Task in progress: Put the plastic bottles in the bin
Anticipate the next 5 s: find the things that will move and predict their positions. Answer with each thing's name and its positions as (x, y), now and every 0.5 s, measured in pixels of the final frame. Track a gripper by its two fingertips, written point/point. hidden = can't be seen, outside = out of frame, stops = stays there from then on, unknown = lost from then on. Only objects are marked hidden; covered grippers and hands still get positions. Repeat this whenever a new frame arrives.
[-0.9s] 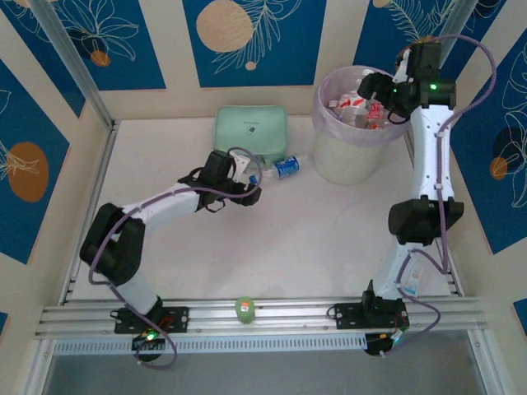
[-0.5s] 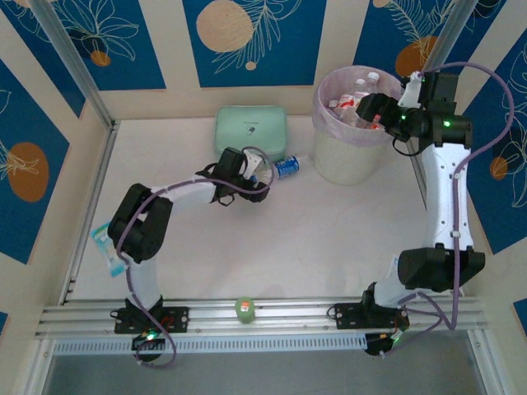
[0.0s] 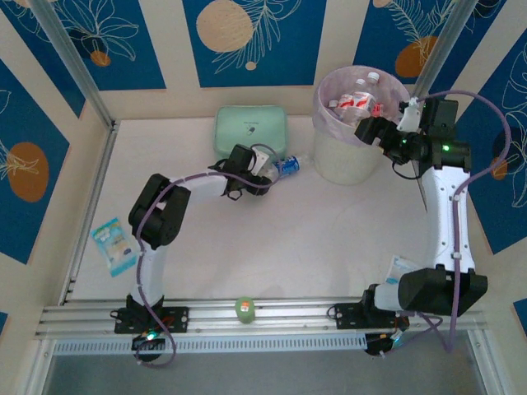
clear plastic bottle with blue label: (285, 167) (281, 165) (275, 158) (272, 154) (275, 156) (307, 112) (347, 89) (355, 88) (342, 94) (342, 97) (350, 100)
white bin with pink liner: (358, 124) (358, 124) (358, 124) (358, 124) (358, 124) (358, 124) (358, 124) (358, 124) (358, 124) (363, 126) (370, 130)
clear bottle with white cap: (362, 103) (362, 103) (362, 103) (362, 103) (362, 103) (362, 103) (362, 103) (364, 105) (366, 108) (371, 112) (381, 115)
clear bottle with red cap: (376, 112) (376, 112) hidden hidden (376, 112) (376, 112) (376, 112) (377, 112) (378, 113) hidden (405, 120)
robot's left gripper: (253, 176)/(267, 184) (255, 186)/(260, 189) (245, 191)/(250, 194) (247, 189)/(251, 192) (249, 191)/(253, 195) (236, 185)/(256, 200) (229, 186)/(251, 199) (227, 187)/(249, 199) (228, 187)/(250, 198) stops
robot's right gripper: (359, 131)/(380, 144) (361, 142)/(381, 155) (334, 143)/(348, 156) (291, 128)/(308, 139) (287, 126)/(297, 133) (314, 90)/(325, 95) (388, 43)/(405, 49) (363, 70)/(378, 76) (345, 72)/(361, 75) (339, 76)/(358, 79) (366, 77)/(396, 85)

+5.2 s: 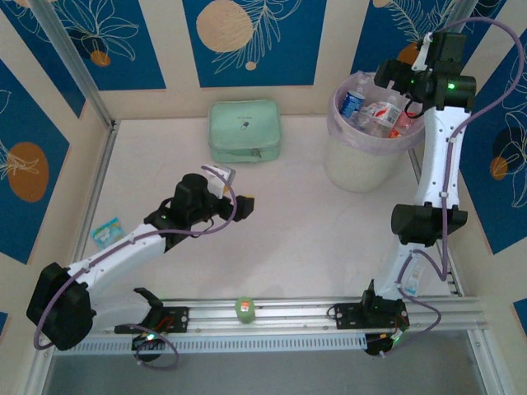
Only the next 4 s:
clear plastic bottle with blue label: (353, 100) (348, 100) (326, 99) (318, 98) stops
white bin with pink liner: (372, 131) (368, 130) (350, 127) (343, 126) stops
clear bottle with white cap: (385, 116) (376, 112) (356, 107) (349, 104) stops
clear bottle with red cap: (405, 120) (397, 118) (377, 109) (370, 104) stops
robot's left gripper: (230, 187)/(253, 198) (229, 191)/(252, 202) (228, 193)/(250, 204) (213, 183)/(241, 194) (163, 191)/(194, 194) (151, 201)/(181, 202) (152, 189)/(180, 189) stops
robot's right gripper: (383, 77)/(416, 87) (367, 102)/(392, 110) (338, 96)/(362, 103) (344, 92)/(374, 98) (331, 172)/(361, 170) (330, 201)/(358, 200) (339, 186)/(366, 187) stops

